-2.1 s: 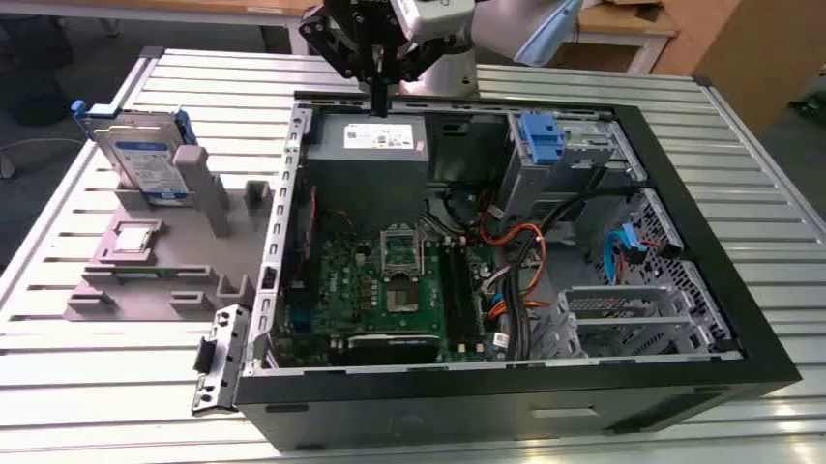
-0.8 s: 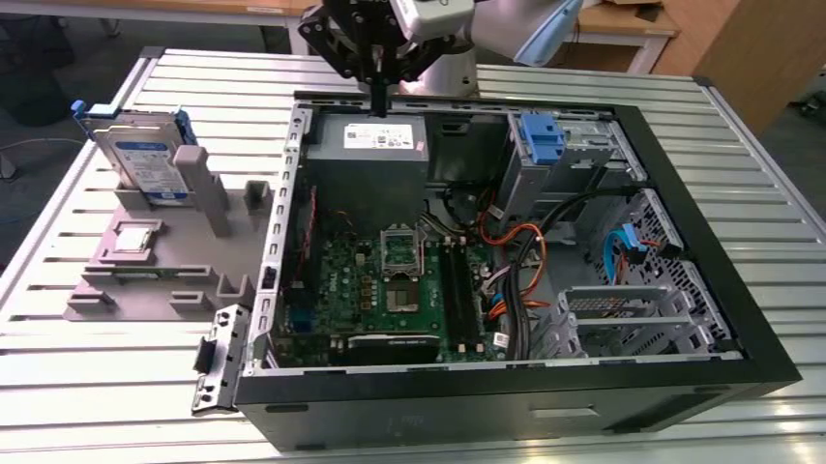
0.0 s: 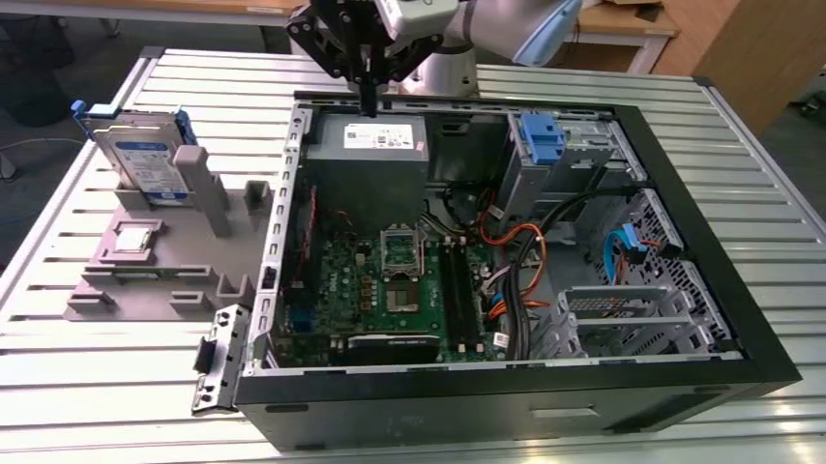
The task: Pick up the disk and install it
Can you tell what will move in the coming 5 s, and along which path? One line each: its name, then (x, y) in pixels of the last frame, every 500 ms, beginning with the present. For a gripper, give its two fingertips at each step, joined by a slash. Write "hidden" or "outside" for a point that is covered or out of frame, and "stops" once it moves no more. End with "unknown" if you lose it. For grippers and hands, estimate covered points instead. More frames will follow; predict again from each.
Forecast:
black robot gripper: (365, 116)/(374, 116) (355, 116)/(364, 116) (345, 115)/(354, 115) (334, 115)/(343, 115) (319, 114)/(328, 114) (312, 113)/(321, 113) (307, 113)/(316, 113) (304, 113)/(313, 113) (302, 113)/(311, 113) stops

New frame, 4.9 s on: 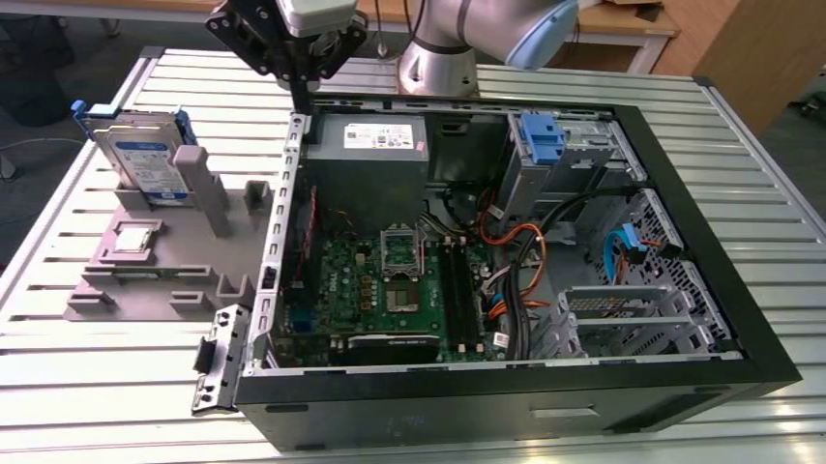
black robot gripper: (298, 113)/(307, 113) (292, 113)/(301, 113) (287, 113)/(296, 113) (283, 113)/(292, 113) (282, 113)/(291, 113) (279, 113)/(288, 113) (276, 113)/(285, 113) (273, 113)/(282, 113) (270, 112)/(279, 112) (265, 112)/(274, 112) (258, 112)/(267, 112)

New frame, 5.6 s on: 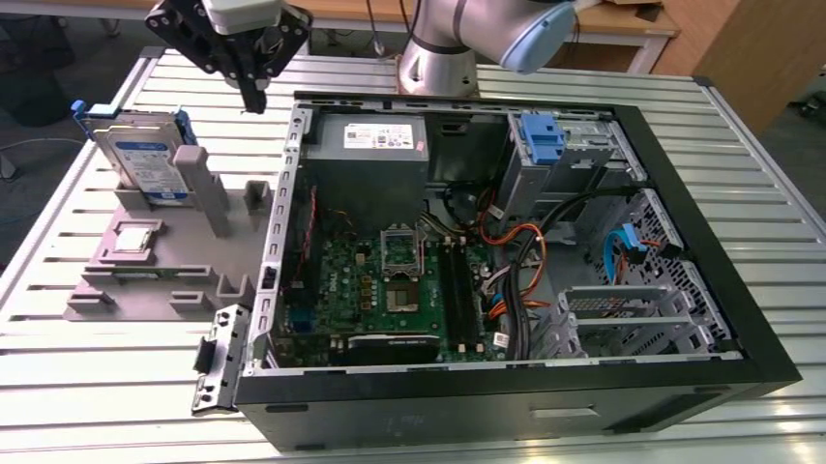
black robot gripper: (250, 112)/(259, 112) (245, 112)/(254, 112) (240, 112)/(249, 112) (236, 111)/(245, 111) (232, 110)/(241, 110) (227, 110)/(236, 110) (220, 108)/(229, 108) (214, 107)/(223, 107) (211, 107)/(220, 107) (207, 106)/(216, 106) (204, 106)/(213, 106)

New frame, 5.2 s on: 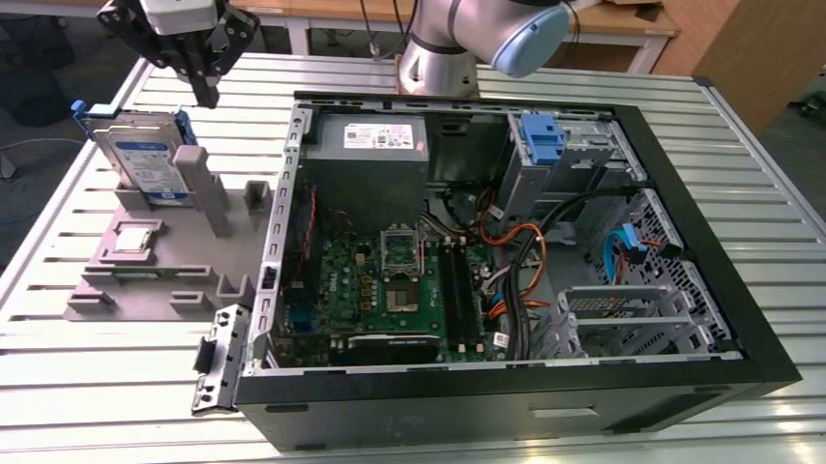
black robot gripper: (203, 106)/(212, 106) (197, 105)/(206, 105) (191, 104)/(200, 104) (183, 101)/(192, 101) (175, 98)/(184, 98) (167, 96)/(176, 96) (159, 94)/(168, 94) (149, 94)/(158, 94) (143, 95)/(152, 95) (139, 97)/(148, 97) (135, 99)/(144, 99)

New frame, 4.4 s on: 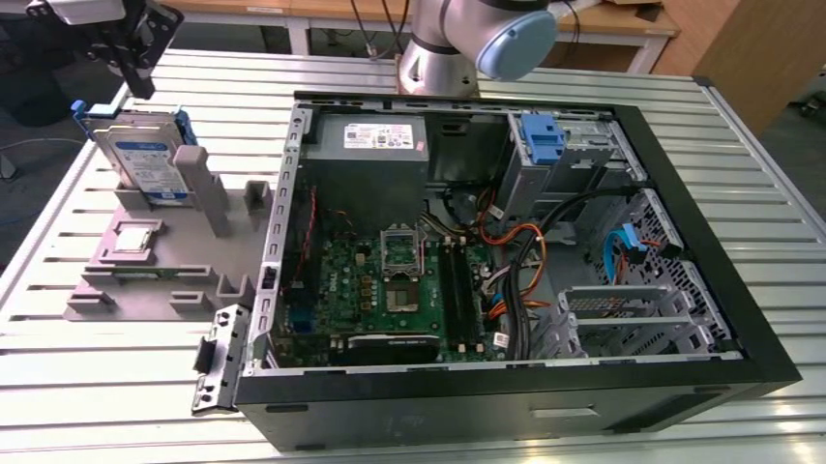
black robot gripper: (139, 97)/(148, 97) (136, 99)/(145, 99) (132, 101)/(141, 101) (129, 102)/(138, 102) stops

